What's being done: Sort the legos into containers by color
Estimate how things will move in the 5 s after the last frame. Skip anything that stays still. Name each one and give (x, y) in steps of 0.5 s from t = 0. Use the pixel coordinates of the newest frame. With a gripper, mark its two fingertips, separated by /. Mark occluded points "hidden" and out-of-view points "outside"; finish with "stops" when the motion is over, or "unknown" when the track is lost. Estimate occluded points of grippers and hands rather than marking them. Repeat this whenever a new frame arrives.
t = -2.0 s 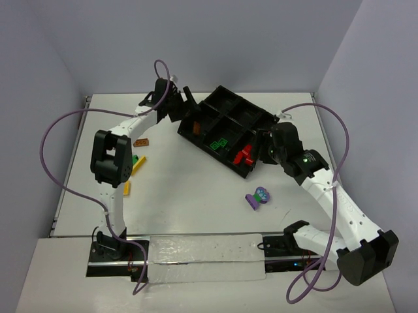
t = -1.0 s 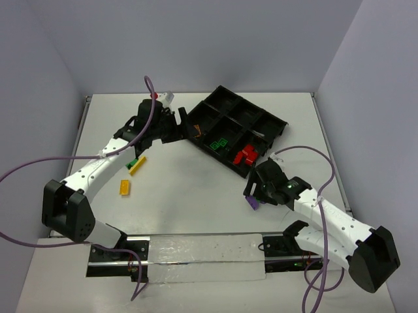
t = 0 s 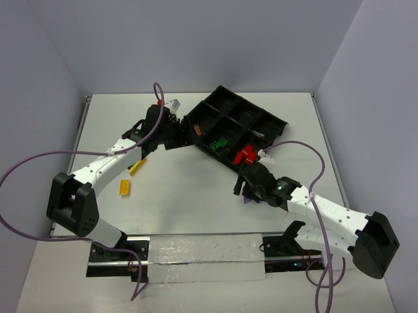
purple curved lego brick: (247, 196) (246, 196) (246, 196) (247, 204) (247, 204) (233, 202) (215, 198) (206, 196) (206, 196) hidden hidden
small green lego brick: hidden (252, 196) (252, 195) (252, 199) (252, 200) (239, 201) (220, 200) (211, 196) stops
purple oval lego with flower print: (259, 195) (259, 195) (259, 195) (258, 197) (258, 197) (245, 199) (227, 200) (218, 198) stops
robot's left gripper: (184, 144)/(201, 141) (188, 146)/(204, 143) (189, 147)/(205, 145) (189, 148)/(206, 145) (190, 149)/(207, 146) (190, 149)/(207, 147) (189, 149)/(206, 147) (188, 166)/(205, 167) (198, 191)/(209, 197) (201, 195)/(208, 199) (204, 196)/(207, 197)
robot's right gripper: (236, 189)/(253, 193) (246, 185)/(267, 190) (240, 185)/(261, 188) (226, 192)/(246, 193) (250, 181)/(270, 190) (238, 191)/(257, 198) (209, 197)/(229, 199) (227, 180)/(247, 184) (243, 174)/(263, 181) stops

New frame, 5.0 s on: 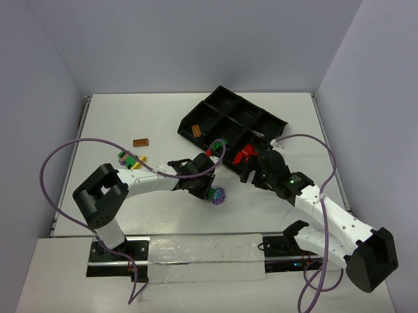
purple curved lego brick: hidden hidden (210, 173) (210, 170) (209, 167) (197, 158) (197, 138) (212, 108) (217, 93) (221, 97) (223, 104)
small green lego brick: (211, 194) (213, 187) (213, 177) (213, 172) (214, 170) (221, 170) (242, 164) (249, 164) (252, 164) (251, 165) (248, 165)
purple oval lego with flower print: (219, 196) (221, 191) (221, 179) (221, 174) (223, 171) (229, 171) (248, 167) (254, 166) stops
robot's left gripper: (204, 196)/(206, 197) (204, 192)/(207, 194) (206, 182)/(209, 183) (206, 176)/(209, 177) (207, 175)/(209, 176) (196, 165)/(198, 166) (196, 145)/(198, 145) (217, 109)/(220, 108) (214, 98)/(217, 97) (221, 101)/(223, 100) (217, 101)/(229, 98)
robot's right gripper: (242, 176)/(262, 182) (232, 177)/(251, 181) (223, 175)/(238, 178) (218, 174)/(228, 177) (220, 172)/(225, 173) (227, 172)/(232, 173) (246, 167)/(253, 169) (255, 167)/(263, 170) stops

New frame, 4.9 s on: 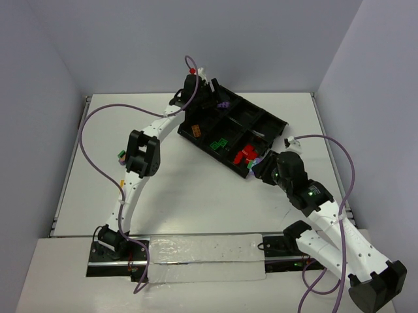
small green lego brick: (251, 165) (240, 164) (222, 162) (213, 165) (211, 167) (210, 167) (210, 167) (210, 167) (211, 160) (213, 132) (220, 132)
purple oval lego with flower print: (256, 167) (248, 166) (231, 163) (223, 165) (221, 167) (220, 167) (219, 167) (219, 167) (224, 164) (240, 153) (251, 152)
robot's left gripper: (218, 102)/(229, 98) (204, 98)/(217, 98) (198, 160)/(205, 161) (202, 159)/(201, 163) (206, 161)/(204, 166) (210, 166)/(209, 170) (211, 165)/(210, 168) (212, 166)/(211, 167) (205, 159)/(205, 160) (208, 132)/(210, 131) (218, 132)/(223, 131)
robot's right gripper: (254, 167)/(261, 170) (247, 167)/(254, 169) (226, 164)/(231, 162) (221, 166)/(224, 164) (220, 168)/(222, 166) (219, 168)/(221, 166) (219, 168)/(221, 166) (218, 169)/(220, 167) (223, 166)/(226, 164) (237, 153)/(243, 153) (250, 152)/(256, 153)

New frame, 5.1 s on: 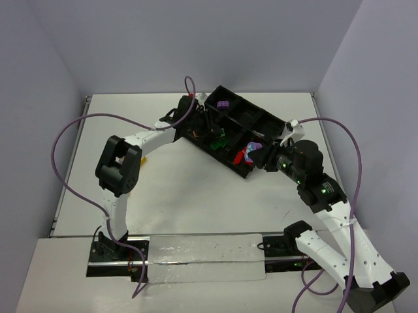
small green lego brick: (221, 133) (231, 137) stops
purple oval lego with flower print: (253, 153) (250, 153) (238, 120) (223, 94) (224, 95) (223, 98) (220, 102) stops
short yellow lego brick: hidden hidden (125, 188) (125, 188) (125, 188) (125, 188) (125, 188) (125, 188) (125, 188) (125, 187) (134, 182)
robot's left gripper: (218, 134)/(222, 132) (214, 136)/(227, 133) (166, 113)/(181, 107) (136, 139)/(156, 131) (129, 139)/(149, 130) (128, 140)/(148, 131) (125, 144)/(146, 135) (116, 164)/(134, 153) (116, 184)/(131, 169) (120, 192)/(133, 178) (130, 187)/(135, 182)
robot's right gripper: (250, 153)/(257, 153) (247, 153)/(254, 153) (235, 114)/(243, 116) (220, 92)/(227, 94) (220, 94)/(227, 96) (220, 94)/(230, 96) (214, 90)/(229, 92) (208, 109)/(226, 109) (207, 122)/(225, 122) stops

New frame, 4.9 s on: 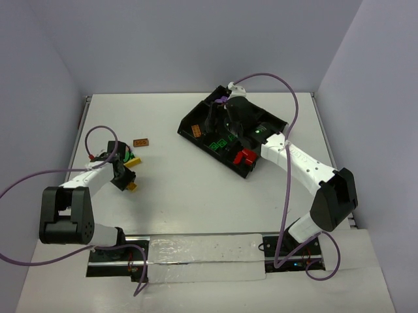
short yellow lego brick: (130, 185) (162, 162) (177, 151) (176, 149) (176, 149) (176, 149) (206, 128) (260, 119) (267, 127) (268, 131) hidden
robot's left gripper: (127, 187)/(132, 182) (166, 164)/(172, 161) (177, 148)/(182, 144) (175, 147)/(179, 142) (175, 146)/(179, 142) (169, 148)/(179, 139) (157, 142)/(174, 131) (135, 145)/(151, 132) (131, 153)/(148, 140) (129, 156)/(146, 143) (124, 160)/(139, 146)
robot's right gripper: (206, 123)/(224, 122) (212, 129)/(229, 129) (189, 161)/(204, 155) (176, 154)/(189, 151) (173, 150)/(180, 149) (173, 148)/(178, 148) (203, 135)/(208, 136) (260, 123)/(265, 126) (261, 123)/(269, 127) (259, 118)/(272, 124) (247, 118)/(262, 123)

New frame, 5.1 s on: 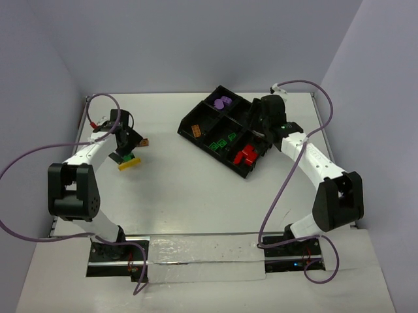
brown lego plate: (141, 142) (141, 142) (141, 142) (142, 141) hidden hidden hidden (194, 128) stops
robot's left gripper: (124, 160)/(137, 145) (129, 144)/(143, 132) (138, 146)/(151, 134) (141, 147)/(151, 135) (143, 143)/(148, 137) (149, 146)/(154, 142) (163, 132)/(170, 129) (189, 120)/(201, 119) (180, 126)/(199, 123) (109, 157)/(126, 144) (115, 160)/(130, 151)

